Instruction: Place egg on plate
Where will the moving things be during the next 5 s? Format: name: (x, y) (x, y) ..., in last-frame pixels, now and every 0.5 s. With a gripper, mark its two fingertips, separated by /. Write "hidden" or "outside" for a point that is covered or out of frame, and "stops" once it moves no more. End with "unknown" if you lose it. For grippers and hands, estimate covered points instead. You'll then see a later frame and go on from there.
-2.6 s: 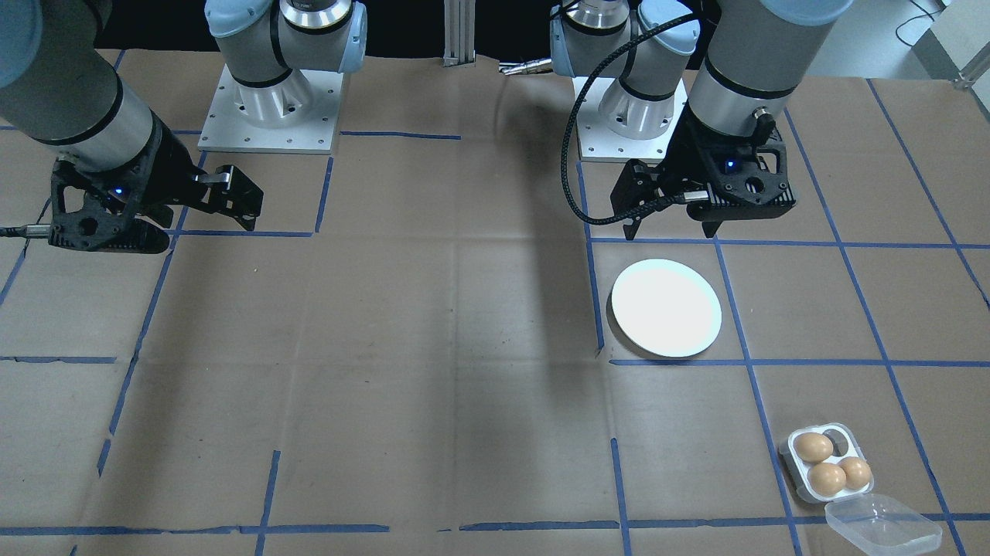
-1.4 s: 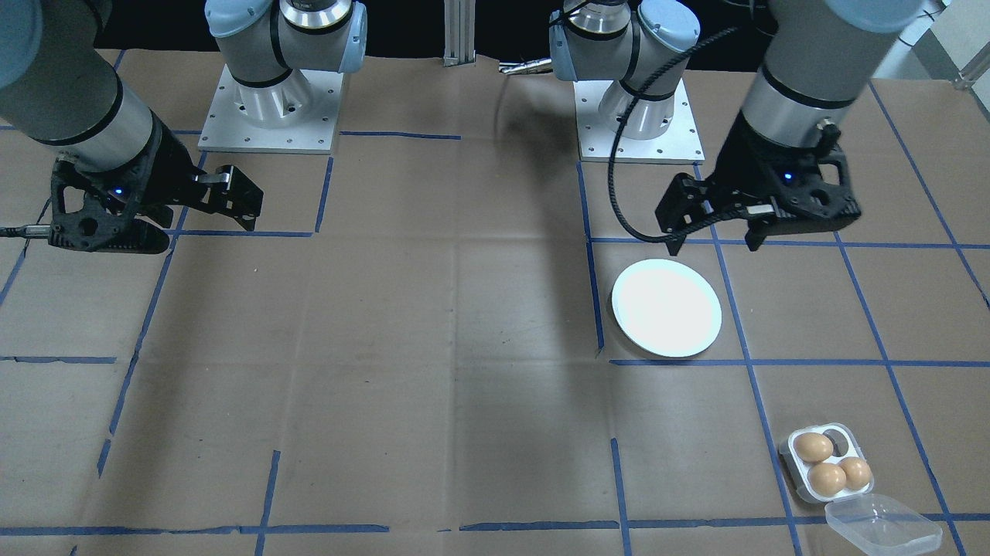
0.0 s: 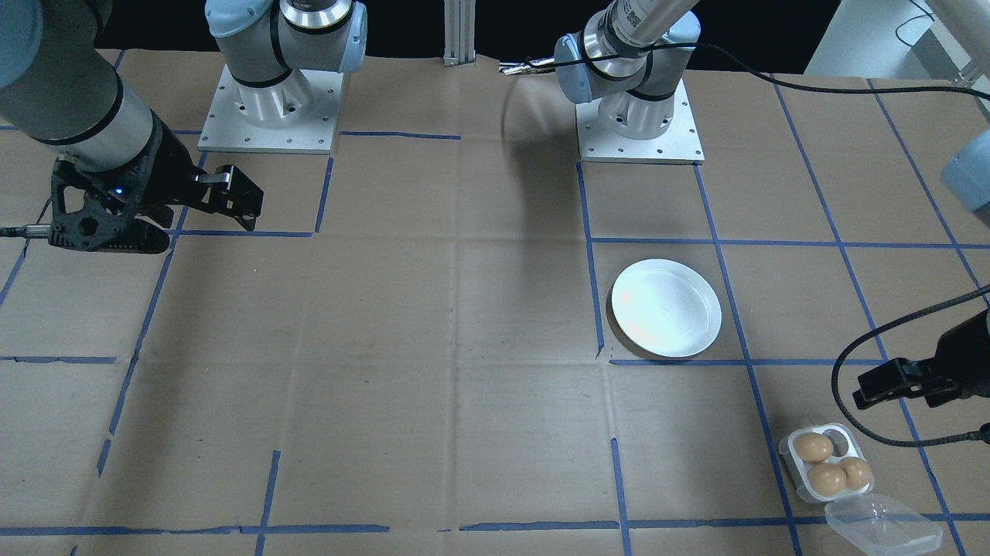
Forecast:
brown egg: (814, 446) (814, 446) (814, 446) (814, 446) (814, 446) (819, 440) (835, 420) (796, 385) (732, 344) (668, 303) (664, 323)
robot's left gripper: (902, 418)/(839, 421) (852, 437)/(798, 440) (842, 442)/(799, 445) (837, 447)/(799, 450) (830, 450)/(803, 452) (826, 450)/(811, 451) (846, 429)/(830, 430) (782, 361)/(766, 363) (687, 302)/(669, 304) (695, 296)/(645, 302) (719, 290)/(666, 297)

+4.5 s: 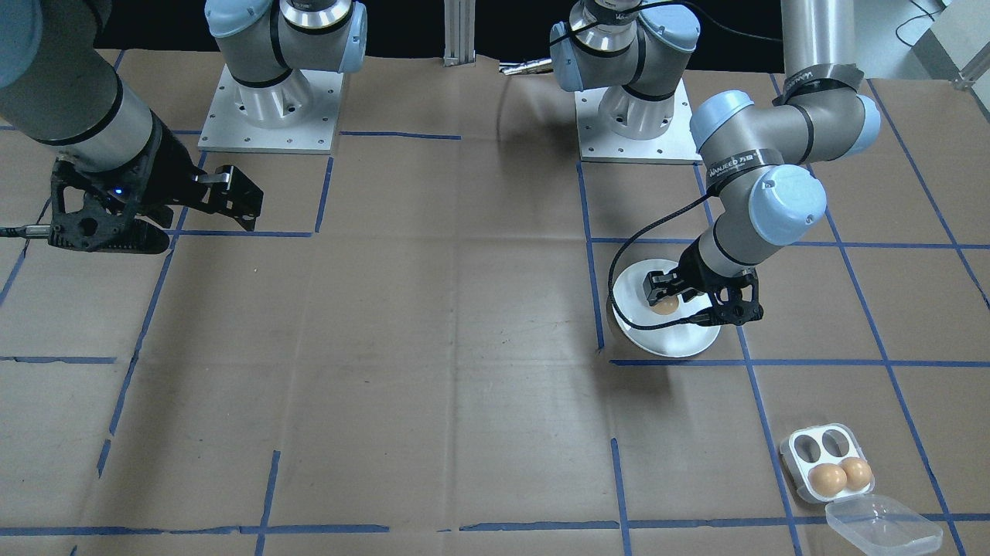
brown egg: (665, 301) (664, 325) (664, 340) stops
robot's left gripper: (695, 296)/(646, 302) (721, 289)/(667, 296) (758, 251)/(694, 257) (811, 287)/(742, 295) (939, 393)/(872, 403) (942, 446)/(878, 456) (948, 458)/(876, 441) (937, 472)/(873, 426) (902, 490)/(858, 430) (884, 498)/(844, 439) (872, 498)/(834, 443)

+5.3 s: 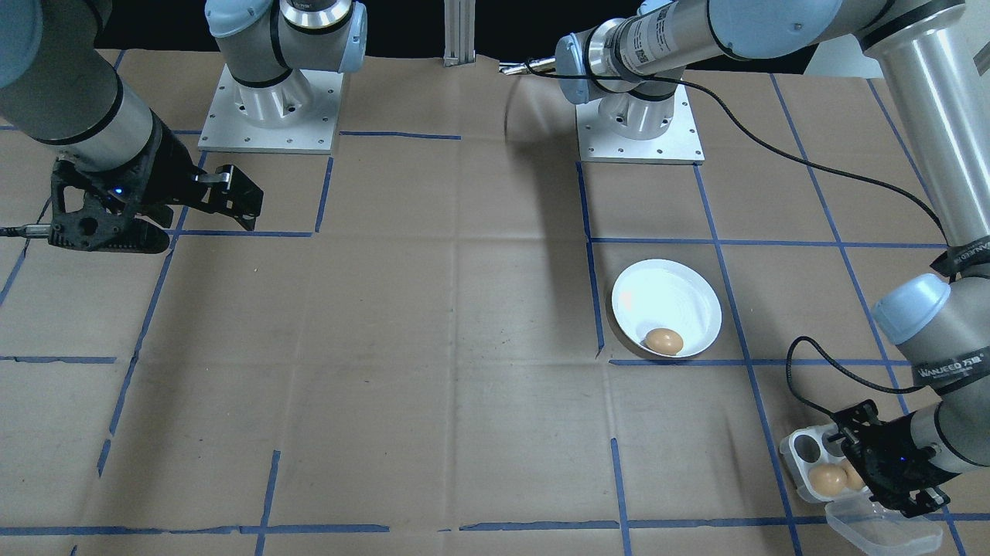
brown egg: (854, 473) (854, 473) (855, 473) (857, 474) (873, 469) (830, 416) (744, 333) (689, 287) (676, 295) (663, 302) (650, 300)
robot's left gripper: (871, 494)/(836, 444) (868, 491)/(840, 454) (865, 488)/(846, 462) (866, 483)/(851, 464) (884, 480)/(868, 460) (877, 414)/(858, 400) (750, 314)/(733, 310) (694, 292)/(663, 288) (706, 296)/(653, 292) (746, 301)/(687, 303) (802, 328)/(740, 334)

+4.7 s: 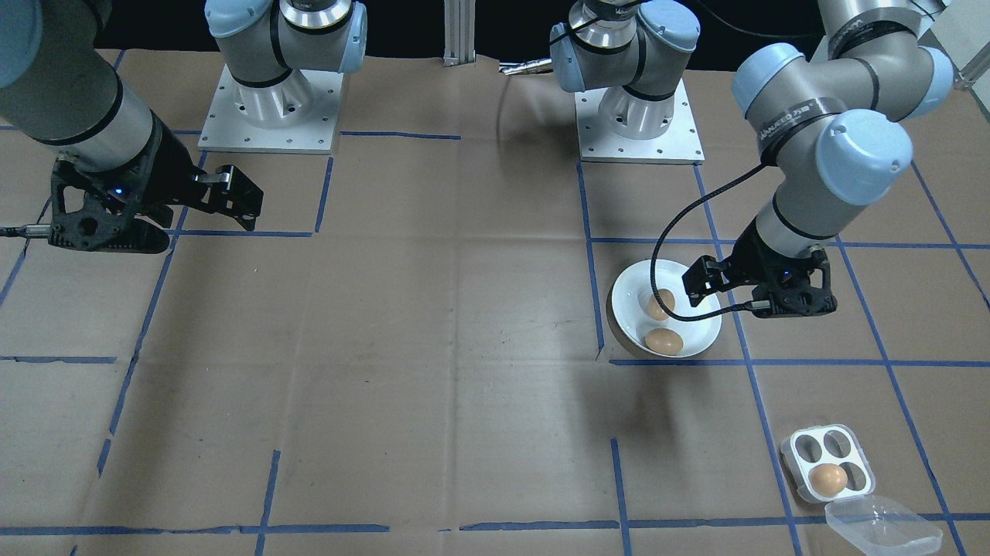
brown egg: (659, 304) (646, 299) (633, 293) stops
brown egg: (828, 479) (828, 479) (828, 479) (828, 479) (828, 479) (828, 479) (835, 479) (801, 424) (746, 344) (711, 318) (682, 307)
robot's left gripper: (761, 302)/(701, 305) (833, 352)/(771, 359) (903, 445)/(842, 453) (877, 480)/(824, 485) (857, 483)/(814, 486) (840, 483)/(815, 485) (838, 483)/(824, 484) (855, 451)/(841, 452) (764, 356)/(751, 357) (702, 305)/(672, 308) (714, 298)/(664, 303)

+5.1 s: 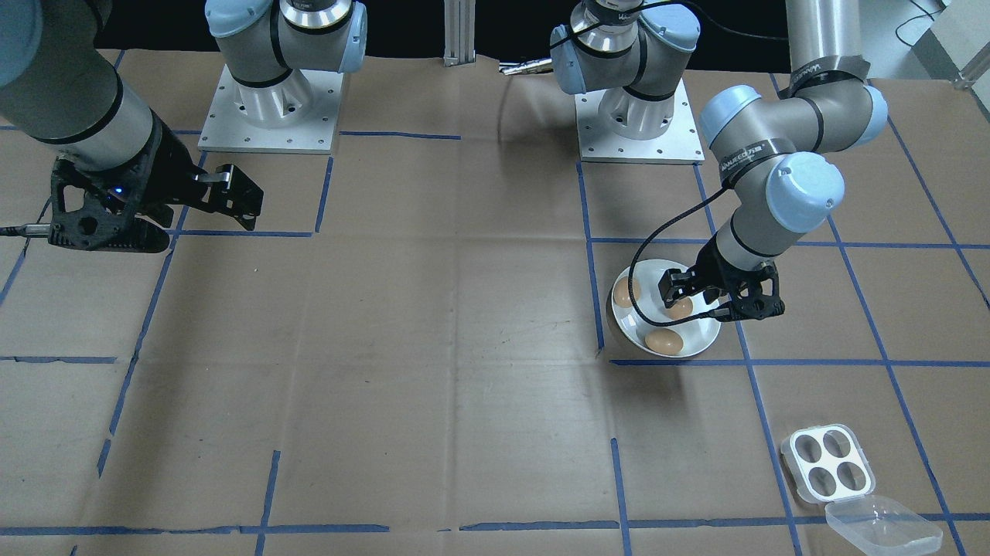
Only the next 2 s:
robot's left gripper: (718, 296)/(666, 301) (741, 252)/(685, 259) (726, 227)/(662, 236) (703, 227)/(634, 234) (705, 215)/(633, 221)

